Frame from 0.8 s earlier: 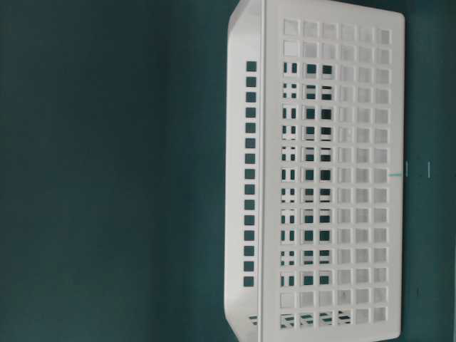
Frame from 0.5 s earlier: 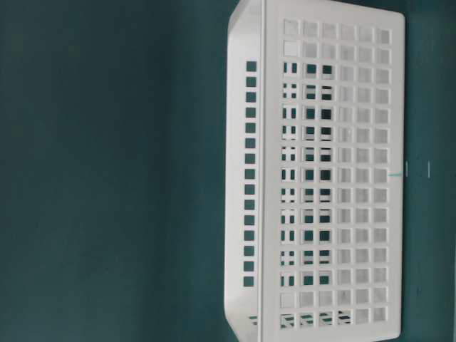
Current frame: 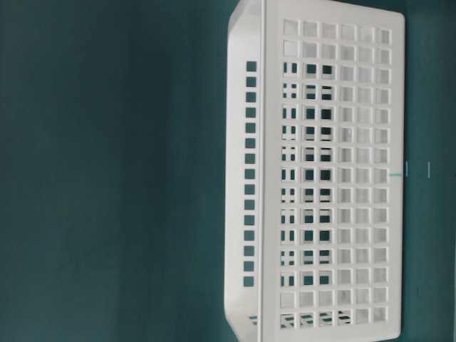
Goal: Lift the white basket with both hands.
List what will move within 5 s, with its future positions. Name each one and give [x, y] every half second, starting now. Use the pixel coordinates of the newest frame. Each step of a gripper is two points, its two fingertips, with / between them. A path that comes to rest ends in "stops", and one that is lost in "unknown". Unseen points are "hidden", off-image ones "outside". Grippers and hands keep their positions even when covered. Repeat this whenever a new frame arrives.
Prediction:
white perforated plastic basket: [313, 172] [313, 172] [313, 172] [313, 172] [313, 172] [313, 172] [313, 172] [313, 171] [313, 168] [313, 166] [300, 168]
left gripper: outside outside outside outside [197, 319]/[195, 314] [248, 304]/[246, 300] [290, 287]/[285, 284] [294, 306]/[291, 294] [297, 326]/[299, 304] [298, 340]/[308, 310] [283, 340]/[293, 313]
right gripper: outside outside outside [195, 0]/[194, 0] [219, 31]/[218, 35] [257, 44]/[256, 49] [295, 52]/[294, 55] [307, 36]/[307, 43] [312, 18]/[315, 33] [311, 7]/[317, 30] [297, 8]/[303, 31]

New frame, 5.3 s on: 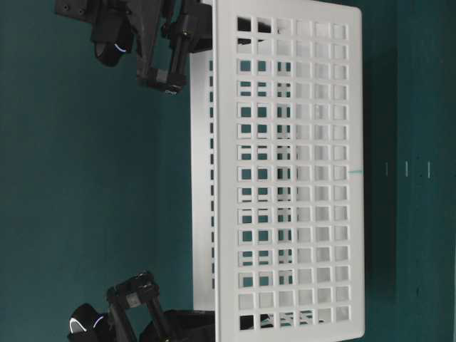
white perforated plastic basket: [278, 171] [282, 168] [305, 166] [334, 167] [353, 172] [369, 175] [384, 178] [390, 179] [390, 178] [390, 176] [389, 174]
left gripper: [258, 341]/[268, 317] [262, 341]/[272, 319] [283, 341]/[294, 334] [303, 341]/[313, 341] outside outside outside outside outside outside [331, 332]/[328, 324]
right gripper: [272, 9]/[279, 31] [274, 5]/[282, 26] [287, 0]/[294, 15] [306, 0]/[312, 1] [324, 0]/[329, 0] [340, 0]/[346, 0] [357, 0]/[362, 0] [363, 0]/[369, 0] [363, 0]/[369, 0] [366, 0]/[371, 3] [373, 13]/[374, 18]

